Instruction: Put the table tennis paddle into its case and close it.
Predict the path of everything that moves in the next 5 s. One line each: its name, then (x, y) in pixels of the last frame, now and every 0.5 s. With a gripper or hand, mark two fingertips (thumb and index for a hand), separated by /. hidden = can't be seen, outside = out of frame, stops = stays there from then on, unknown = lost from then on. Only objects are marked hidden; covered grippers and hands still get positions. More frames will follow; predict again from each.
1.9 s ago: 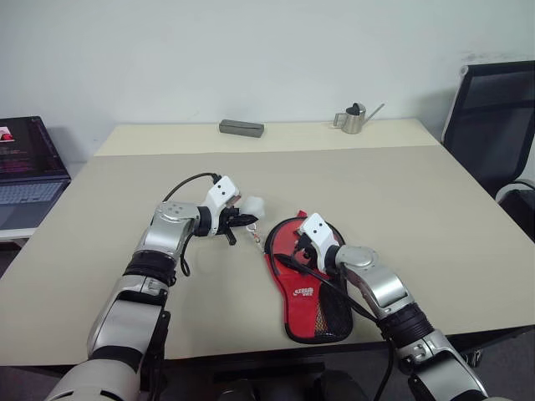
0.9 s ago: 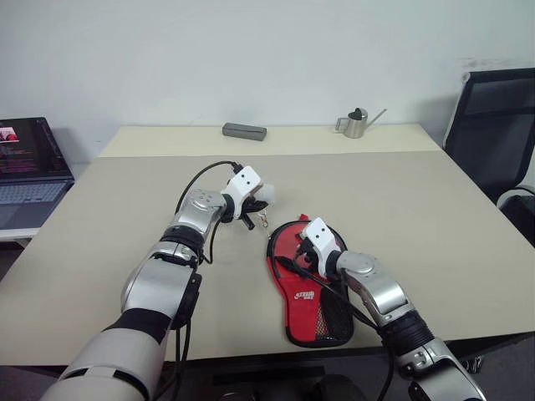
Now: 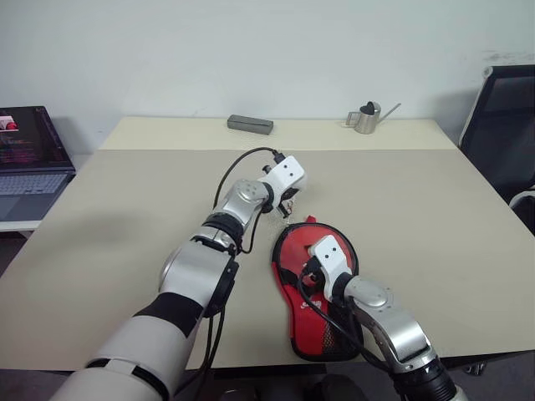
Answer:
white plush zipper charm: (295, 183) (313, 188) (325, 199) (326, 213) (319, 211) (323, 211) (327, 206) (332, 202) stops
left gripper: (299, 189)/(290, 182) (317, 193)/(308, 186) (328, 203)/(319, 195) (332, 221)/(323, 209) (316, 215)/(303, 199) (256, 197)/(237, 176) (255, 235)/(237, 210) (286, 256)/(275, 225) (328, 274)/(318, 239) (332, 275)/(322, 241) (333, 274)/(323, 241)
right gripper: (279, 268)/(304, 250) (280, 270)/(305, 251) (281, 272)/(306, 254) (280, 273)/(305, 253) (278, 268)/(301, 246) (286, 252)/(307, 230) (320, 273)/(334, 247) (361, 253)/(374, 229) (372, 236)/(388, 212) (363, 218)/(380, 195) (328, 193)/(349, 181)
human hand: outside (38, 203)/(48, 227) (43, 231)/(64, 251) (35, 251)/(50, 275) outside outside outside outside outside outside outside

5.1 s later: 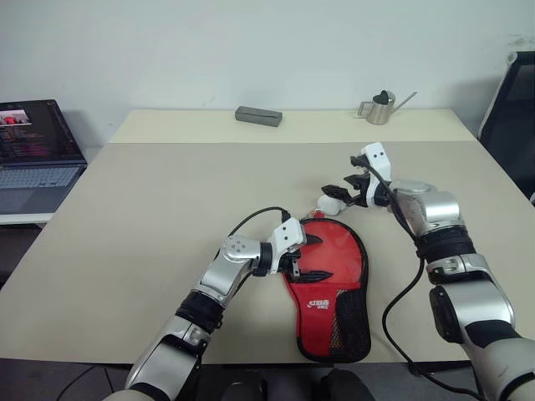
red and black paddle case: (326, 287) (325, 287) (325, 287) (324, 287) (324, 287) (324, 288) (327, 288) (329, 289) (334, 292) (339, 296) (343, 299)
white plush zipper charm: (331, 204) (330, 203) (330, 203) (330, 202) (339, 201) (364, 208) (385, 239) (405, 269) (413, 304) (416, 336) (417, 375)
left gripper: (334, 274)/(324, 241) (333, 274)/(323, 241) (332, 274)/(322, 241) (331, 274)/(321, 241) (331, 274)/(321, 242) (331, 275)/(322, 242) (333, 276)/(324, 243) (336, 277)/(326, 244) (340, 279)/(330, 246) (346, 283)/(336, 249) (349, 286)/(340, 251)
right gripper: (321, 188)/(343, 178) (318, 200)/(337, 191) (319, 200)/(335, 193) (321, 200)/(333, 194) (332, 199)/(341, 194) (356, 205)/(365, 200) (378, 237)/(387, 229) (399, 268)/(407, 257) (410, 305)/(415, 291) (413, 338)/(416, 321) (415, 378)/(415, 358)

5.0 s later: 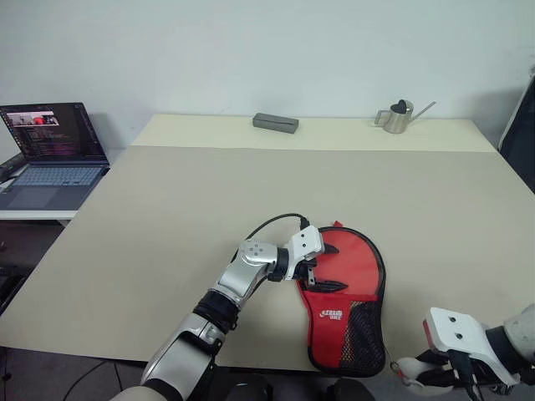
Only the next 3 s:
white plush zipper charm: (417, 375) (409, 381) (400, 388) (384, 393) (367, 385) (359, 379) (366, 377)
left gripper: (349, 286)/(340, 251) (349, 285)/(340, 251) (349, 285)/(340, 251) (349, 285)/(339, 251) (346, 281)/(338, 246) (317, 261)/(305, 227) (255, 222)/(229, 199)
right gripper: (415, 378)/(415, 358) (403, 388)/(399, 362) (392, 397)/(383, 366) (372, 380)/(363, 337) (362, 299)/(361, 270) (357, 246)/(361, 226) (362, 199)/(369, 185)

